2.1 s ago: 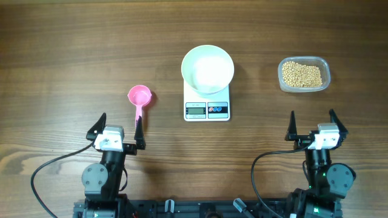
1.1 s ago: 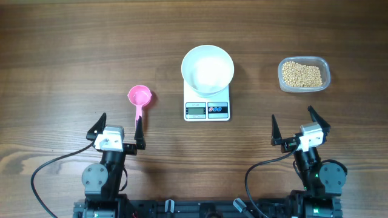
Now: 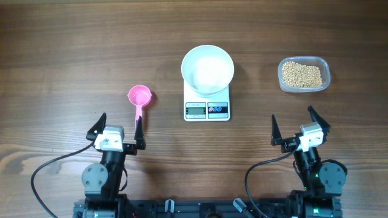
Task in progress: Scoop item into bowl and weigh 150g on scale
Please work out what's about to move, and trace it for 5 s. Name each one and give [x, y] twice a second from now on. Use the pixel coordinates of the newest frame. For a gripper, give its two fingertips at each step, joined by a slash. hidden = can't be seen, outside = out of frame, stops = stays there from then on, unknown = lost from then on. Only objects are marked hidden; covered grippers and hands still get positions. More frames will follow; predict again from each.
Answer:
robot's left gripper: [106, 114]/[139, 118] [106, 114]/[139, 118] [130, 114]/[158, 126] [134, 109]/[160, 126] [136, 104]/[162, 107] [109, 122]/[137, 108] [108, 125]/[132, 107] [115, 124]/[135, 109] [127, 112]/[139, 103] [136, 114]/[148, 106] [141, 113]/[145, 111]
robot's right gripper: [273, 115]/[308, 107] [273, 115]/[308, 107] [273, 115]/[308, 107] [257, 126]/[282, 111] [273, 109]/[300, 93] [254, 92]/[266, 95] [229, 115]/[258, 116] [230, 116]/[260, 118] stops

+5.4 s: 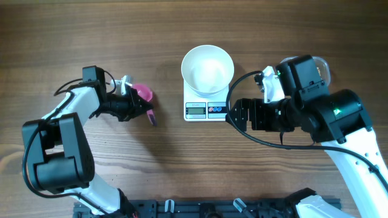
pink measuring scoop: [143, 99] [154, 74] [188, 27] [191, 7] [195, 8] [198, 10] [201, 10] stops
robot's left gripper: [153, 106]/[153, 106] [163, 82]/[163, 82] [206, 35]/[206, 35] [205, 9]/[205, 9] [201, 12]/[201, 11] [215, 14]/[215, 14] [214, 14]/[214, 14] [218, 16]/[218, 16] stops
robot's right gripper: [227, 118]/[256, 120] [215, 83]/[237, 100] [213, 61]/[225, 88] [216, 32]/[219, 58] [220, 29]/[222, 53] [222, 25]/[222, 42] [220, 18]/[219, 31] [219, 20]/[219, 30] [218, 27]/[218, 33] [218, 26]/[218, 31] [216, 28]/[216, 32]

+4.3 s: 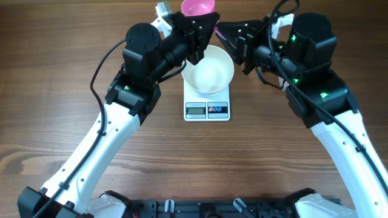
pink measuring scoop: [202, 11] [202, 11] [202, 11] [202, 11] [202, 11] [202, 10] [232, 14] [273, 28] [303, 50] [307, 57] [311, 65]
robot's left gripper: [218, 16]/[218, 16] [218, 16]/[218, 16] [218, 16]/[218, 16] [218, 16]/[218, 16] [218, 16]/[218, 16] [218, 16]/[218, 16] [216, 41]/[223, 13] [196, 68]/[220, 62] [185, 111]/[208, 109] [171, 106]/[200, 104] [187, 105]/[187, 105]
robot's right gripper: [218, 26]/[218, 31] [217, 28]/[217, 31] [216, 31]/[216, 32] [216, 29]/[217, 36] [218, 28]/[218, 32] [218, 30]/[218, 31] [232, 25]/[232, 26] [285, 46]/[285, 46] [312, 69]/[312, 69] [313, 70]/[314, 70] [317, 79]/[318, 79]

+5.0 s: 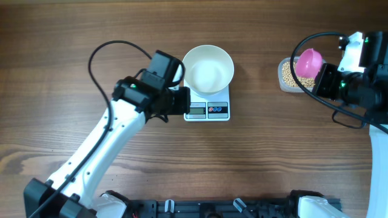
pink measuring scoop: [311, 65] [313, 56] [315, 47] [316, 43] [318, 37] stops
robot's left gripper: [187, 105]/[187, 105] [221, 112]/[221, 112] [202, 105]/[202, 105] [204, 111]/[204, 111] [211, 115]/[211, 115] [213, 109]/[213, 109] stops
robot's right gripper: [317, 79]/[318, 79] [322, 65]/[322, 65] [322, 63]/[322, 63] [323, 60]/[323, 60] [326, 54]/[326, 54] stops

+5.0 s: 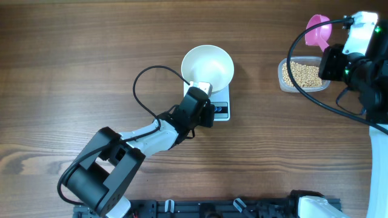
pink measuring scoop: [319, 34] [319, 34] [319, 34] [319, 34] [318, 35] [317, 40] [310, 48] [302, 51] [304, 51] [309, 51] [315, 51]
robot's left gripper: [212, 108]/[212, 108] [212, 108]/[212, 108] [212, 108]/[212, 108] [212, 108]/[212, 108] [211, 109]/[211, 109] [213, 109]/[213, 109] [151, 112]/[159, 113] [111, 126]/[146, 125] stops
robot's right gripper: [327, 52]/[327, 52] [327, 52]/[327, 52] [327, 52]/[327, 52] [327, 52]/[327, 52] [326, 52]/[327, 52] [325, 57]/[325, 57] [319, 65]/[319, 65] [311, 66]/[312, 66] [308, 66]/[308, 66] [313, 69]/[314, 69] [322, 65]/[323, 65]

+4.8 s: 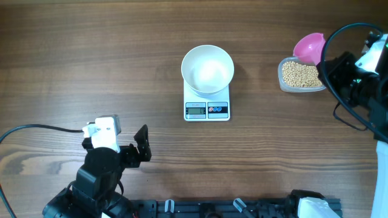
pink measuring scoop: [312, 51] [319, 51] [325, 51] [328, 51] [329, 51] [332, 51] [334, 46] [335, 39] [330, 39] [322, 38] [322, 34]
robot's right gripper: [319, 66]/[320, 66] [327, 64]/[327, 65] [330, 65]/[330, 65] [331, 65]/[331, 65] [331, 65]/[331, 65] [334, 64]/[335, 65] [338, 65]/[338, 65] [340, 56]/[340, 56] [336, 62]/[336, 62] [332, 54]/[332, 55] [330, 58]/[331, 58]

